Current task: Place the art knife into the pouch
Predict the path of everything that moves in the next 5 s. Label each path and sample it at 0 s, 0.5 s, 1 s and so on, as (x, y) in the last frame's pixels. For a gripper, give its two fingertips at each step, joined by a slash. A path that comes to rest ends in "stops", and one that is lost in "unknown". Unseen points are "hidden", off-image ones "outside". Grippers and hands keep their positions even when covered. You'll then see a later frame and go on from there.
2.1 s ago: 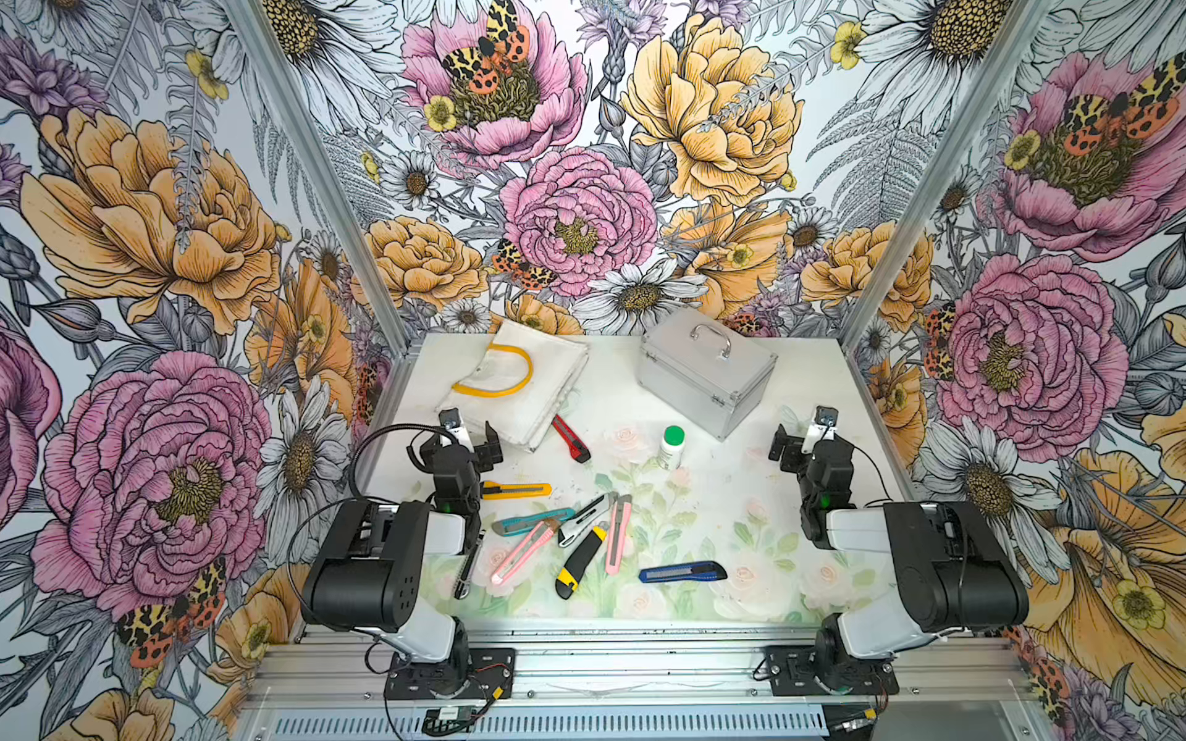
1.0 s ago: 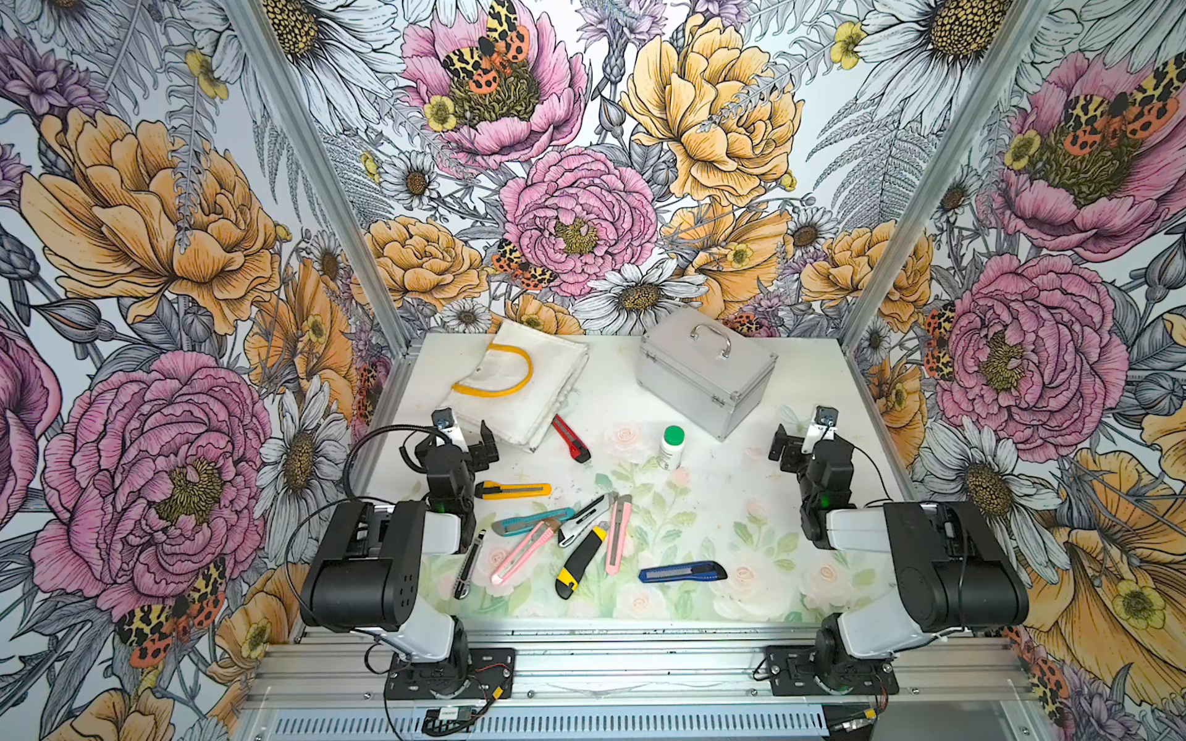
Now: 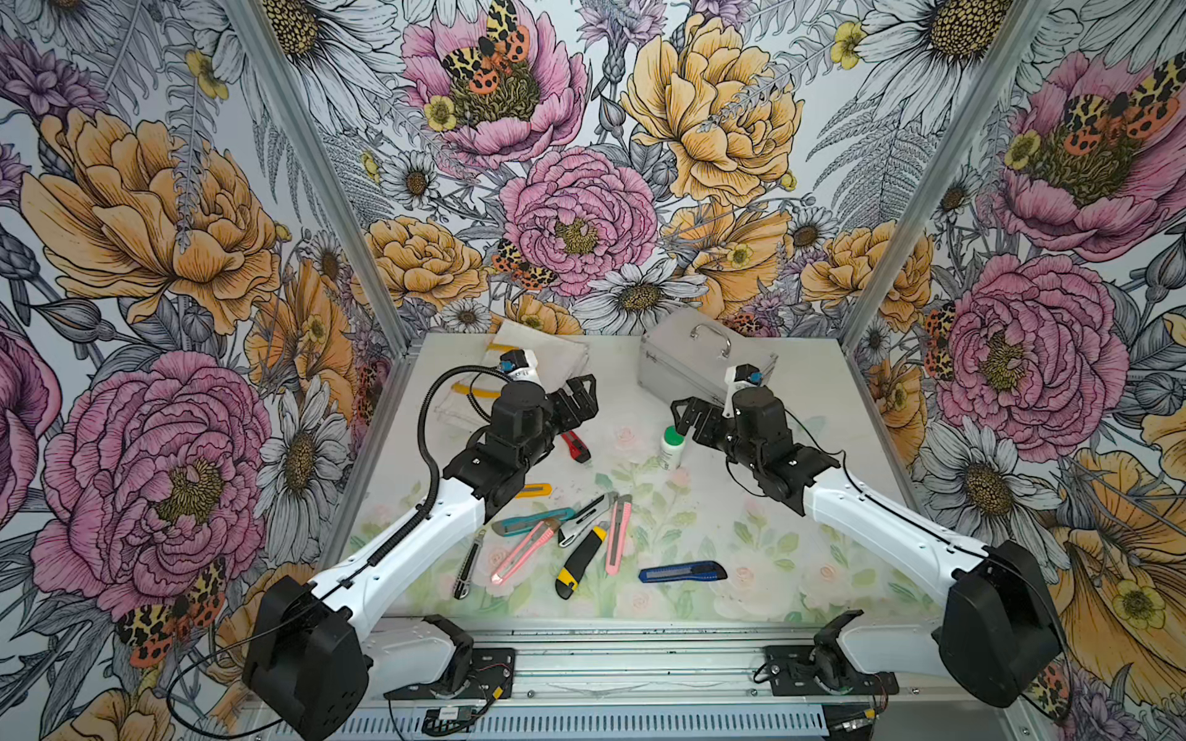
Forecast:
white fabric pouch with yellow handles: (515, 383) (515, 383) (515, 383) (515, 383) (518, 383) (533, 383) (560, 386) (564, 388) stops
left gripper: (563, 374)/(595, 380) (539, 354)/(563, 365) (519, 370)/(543, 377) (503, 387)/(526, 390) (512, 384)/(519, 386) (550, 339)/(556, 342) (580, 330)/(585, 334) (591, 336)/(596, 340) (603, 341)/(609, 344) (617, 352)/(623, 356) (592, 338)/(597, 342)
right gripper: (673, 411)/(695, 398) (647, 385)/(667, 371) (637, 377)/(655, 360) (633, 372)/(648, 353) (627, 364)/(642, 345) (605, 329)/(620, 311) (597, 324)/(614, 306) (614, 323)/(629, 307) (615, 322)/(629, 309) (621, 335)/(628, 328) (639, 330)/(643, 324)

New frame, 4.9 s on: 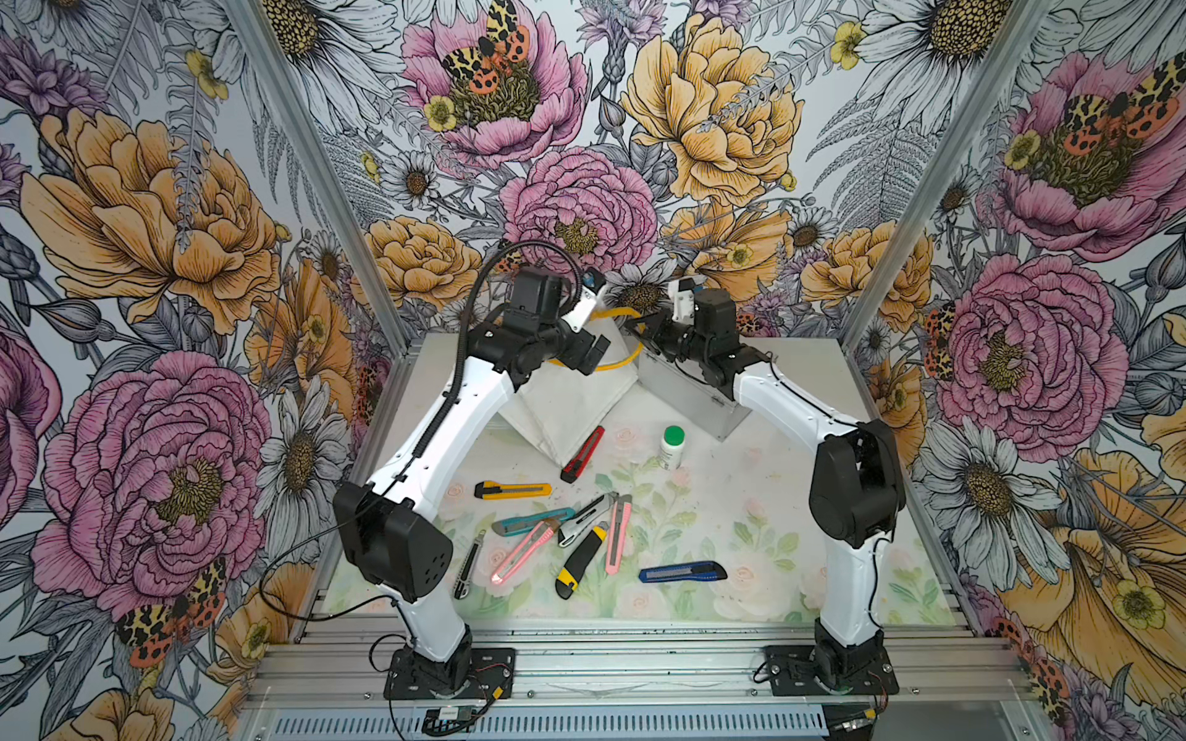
white fabric pouch with yellow handles: (569, 389) (580, 381) (592, 382) (602, 385) (604, 385) (606, 386) (604, 387) (602, 387) (604, 384) (613, 369) (647, 351)
left gripper: (599, 343)/(604, 346) (565, 318)/(569, 323) (565, 330)/(569, 336) (575, 348)/(579, 354) (593, 348)/(597, 354) (606, 353)/(610, 358) (610, 356)/(613, 362) (610, 358)/(614, 363) (613, 355)/(616, 361) (609, 342)/(613, 348) (606, 331)/(610, 336)
right gripper: (632, 328)/(636, 322) (669, 339)/(673, 333) (693, 349)/(697, 343) (714, 354)/(719, 347) (730, 330)/(747, 311) (649, 358)/(666, 339) (642, 357)/(659, 341) (637, 356)/(651, 344) (636, 359)/(640, 353) (647, 339)/(651, 333) (706, 332)/(710, 327)

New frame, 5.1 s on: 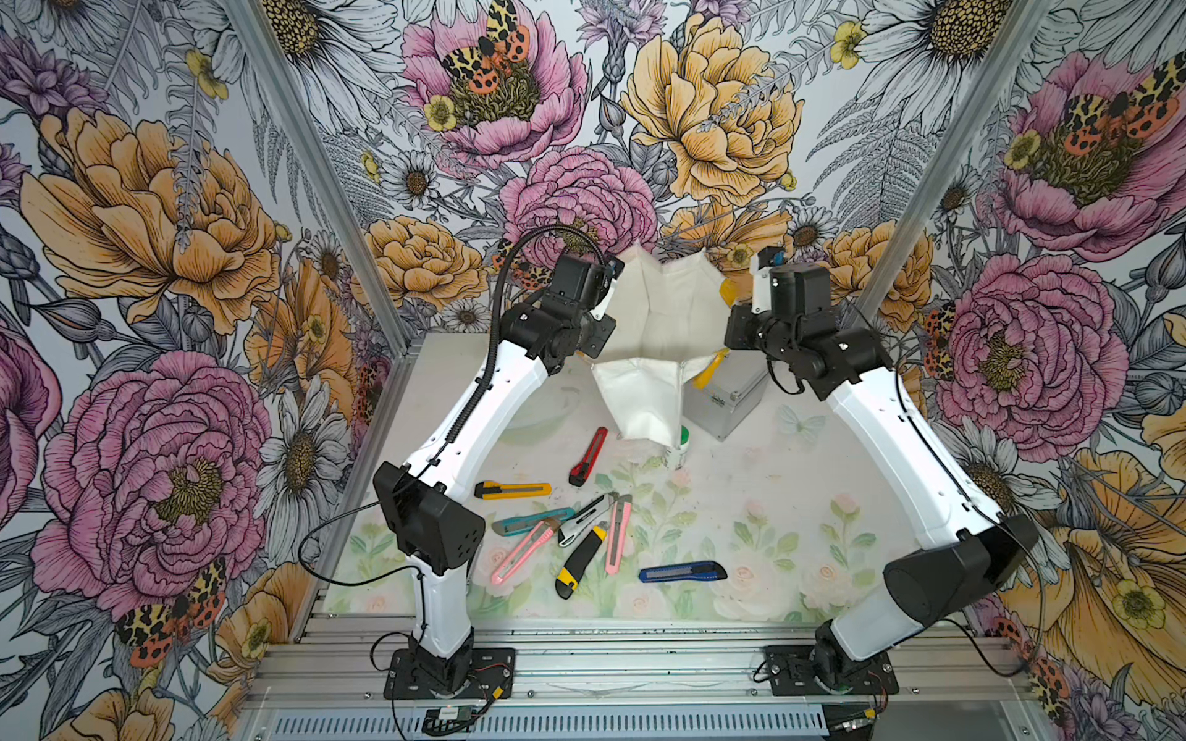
white fabric pouch with yellow handles: (658, 346) (713, 347) (764, 360) (778, 419) (769, 445) stops
red utility knife: (587, 456) (587, 456) (587, 456) (587, 456) (587, 456) (587, 456) (587, 456) (587, 456) (586, 453) (611, 417) (726, 333)
left gripper: (606, 328)/(610, 333) (640, 331)/(644, 336) (693, 336)/(697, 342) (719, 374)/(722, 380) (710, 393)/(716, 399) (654, 352)/(667, 369) (590, 427)/(615, 435) (582, 442)/(604, 449) (583, 447)/(596, 453) (607, 410)/(620, 416) (723, 328)/(733, 336)
right gripper: (726, 332)/(730, 326) (792, 338)/(795, 332) (844, 350)/(847, 345) (854, 411)/(858, 405) (824, 426)/(828, 421) (816, 428)/(819, 423) (819, 431)/(823, 426) (819, 432)/(823, 426) (819, 431)/(822, 426) (815, 426)/(819, 421) (813, 420)/(817, 414)

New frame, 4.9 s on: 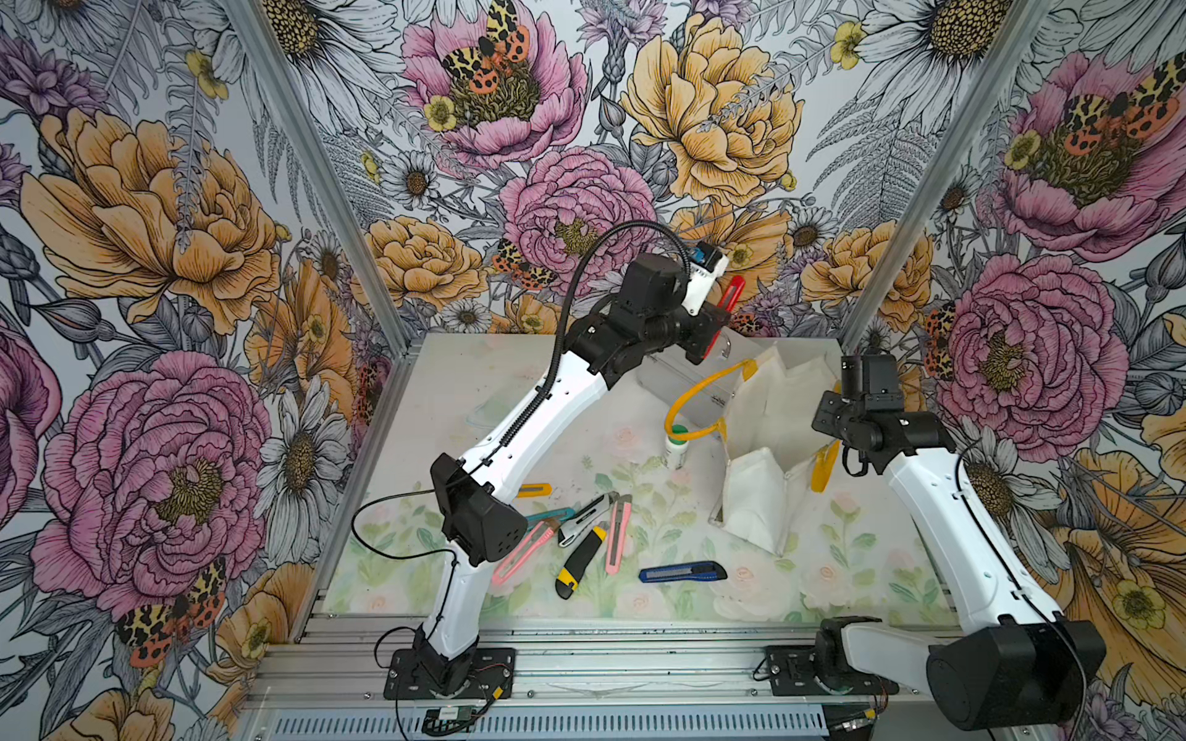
red utility knife: (719, 317) (747, 375) (761, 440) (765, 467) stops
yellow utility knife: (513, 489) hidden (513, 489) (513, 489) (514, 489) (515, 488) (519, 483) (528, 471) (571, 411) (679, 370) (754, 373)
left gripper: (715, 315)/(725, 322) (745, 364)/(757, 372) (653, 348)/(666, 366) (547, 416)/(569, 424) (509, 476)/(532, 472) (508, 484)/(523, 477) (511, 483)/(521, 475) (521, 469)/(531, 463) (564, 408)/(576, 405) (675, 363)/(687, 366) (751, 363)/(763, 369)

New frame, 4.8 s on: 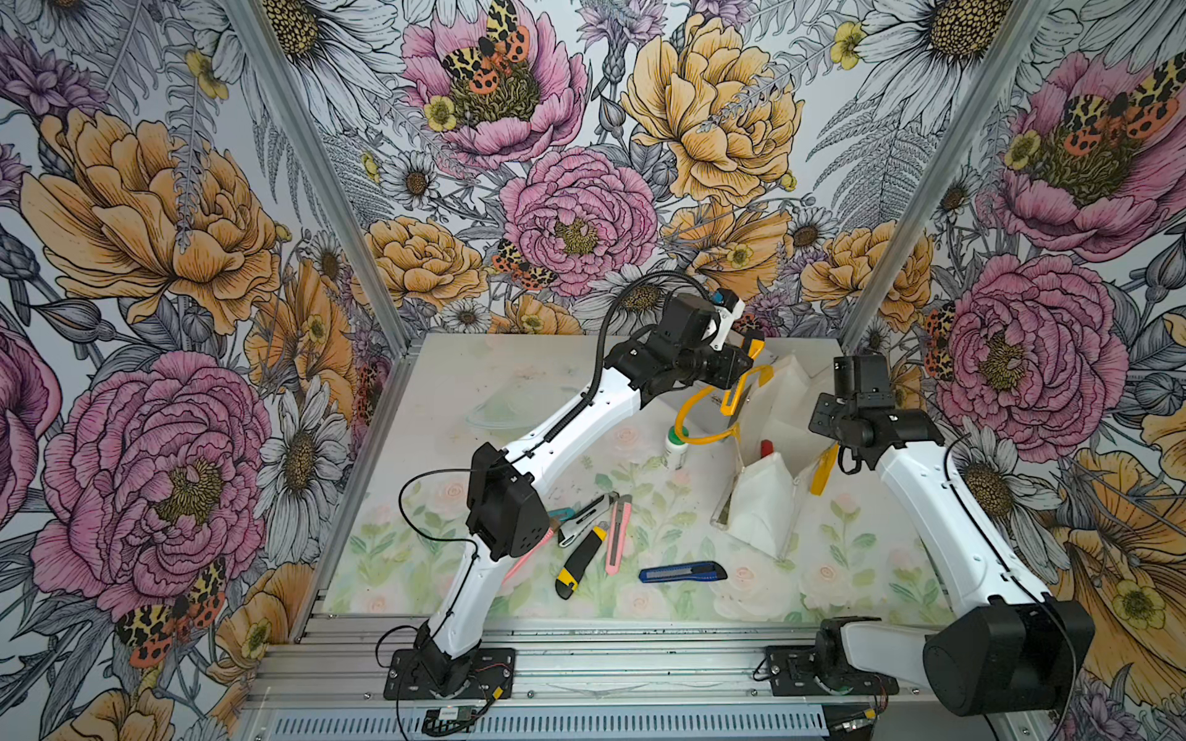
yellow utility knife: (743, 374) (771, 372) (769, 427) (764, 470) stops
slim black art knife: hidden hidden hidden hidden (469, 565) (469, 565) (469, 565) (469, 565) (471, 565) (472, 563) (475, 532)
left gripper: (739, 365)/(752, 371) (769, 359)/(780, 367) (772, 360)/(786, 374) (765, 361)/(782, 379) (617, 364)/(630, 385) (500, 455)/(528, 458) (468, 522)/(499, 514) (458, 567)/(484, 554) (465, 566)/(478, 559) (466, 564)/(477, 558) (470, 534)/(481, 527)

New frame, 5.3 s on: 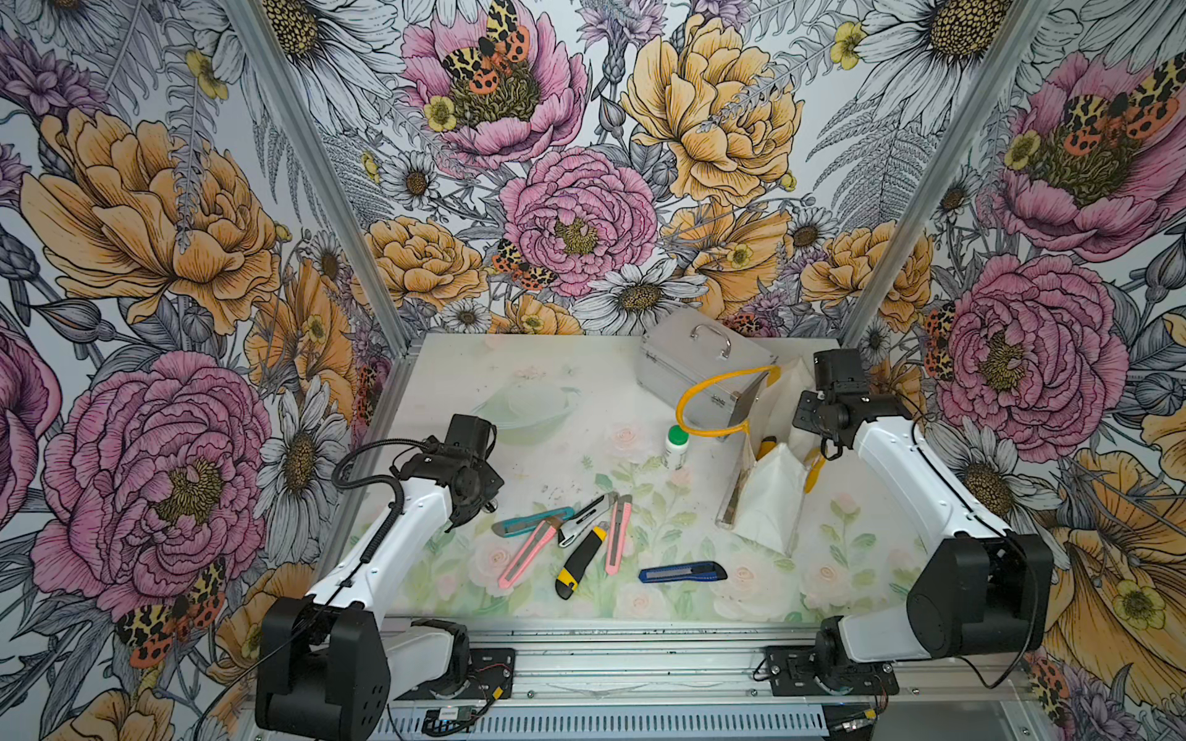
slim black art knife: (476, 493) (582, 371) (721, 347) (789, 378) (758, 472) hidden hidden hidden hidden hidden hidden
teal utility knife: (532, 521) (532, 521) (532, 521) hidden hidden (532, 521) (532, 521) (532, 521) (533, 517) (541, 503) (552, 491)
pink utility knife: (528, 554) (528, 554) (528, 554) hidden hidden (528, 554) (528, 554) (528, 554) (529, 552) (528, 541) (524, 530)
left gripper: (473, 496)/(484, 489) (578, 372)/(589, 372) (717, 351)/(725, 355) (784, 383)/(791, 389) (780, 376)/(796, 395) (701, 378)/(716, 401) (565, 419)/(584, 436) (514, 506)/(541, 493) (509, 523)/(527, 506) (532, 495)/(541, 490) (556, 465)/(569, 469)

